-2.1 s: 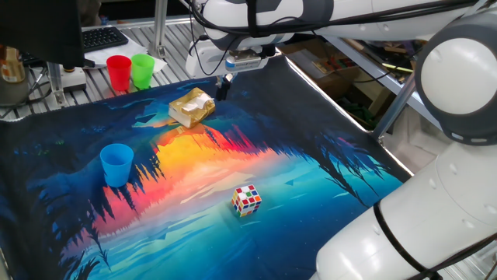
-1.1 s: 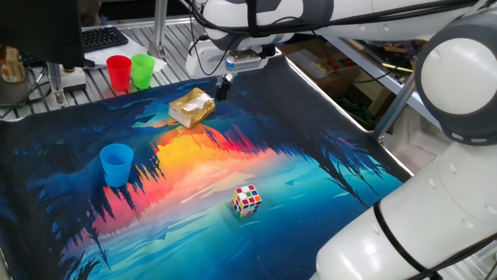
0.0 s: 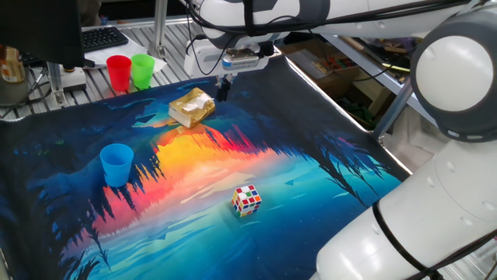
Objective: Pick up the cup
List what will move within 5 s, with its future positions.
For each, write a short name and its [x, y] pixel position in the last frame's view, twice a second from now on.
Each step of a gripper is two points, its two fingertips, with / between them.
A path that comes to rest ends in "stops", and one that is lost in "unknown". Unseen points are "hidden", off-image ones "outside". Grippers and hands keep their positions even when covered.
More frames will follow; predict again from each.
gripper: [221, 101]/[221, 101] [221, 101]/[221, 101] [220, 103]/[220, 103] [205, 114]/[205, 114] [201, 119]/[201, 119] [195, 127]/[195, 127] [195, 128]/[195, 128] [195, 128]/[195, 128] [195, 128]/[195, 128] [193, 129]/[193, 129] [174, 139]/[174, 139]

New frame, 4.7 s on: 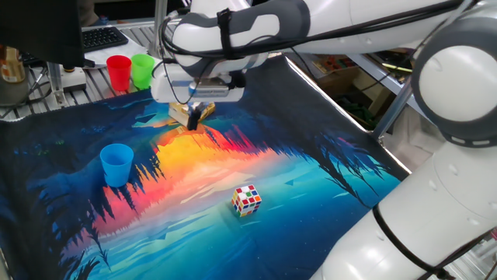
gripper: [192, 130]/[192, 130] [174, 139]/[174, 139] [159, 151]/[159, 151] [148, 158]/[148, 158] [138, 157]/[138, 157] [137, 158]/[137, 158] [131, 155]/[131, 155] stops

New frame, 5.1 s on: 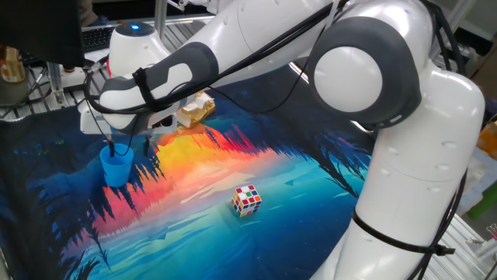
blue plastic cup: [116, 164] [116, 164] [116, 164] [116, 164] [116, 164] [116, 164] [115, 165] [113, 165] [112, 165] [114, 160] [134, 149]
gripper: [128, 155]/[128, 155] [128, 155]/[128, 155] [146, 157]/[111, 159] [145, 161]/[110, 163] [144, 161]/[109, 162] [144, 161]/[109, 162] [144, 161]/[109, 162] [144, 161]/[109, 162] [127, 161]/[127, 161] [128, 155]/[128, 155] [147, 143]/[147, 143]

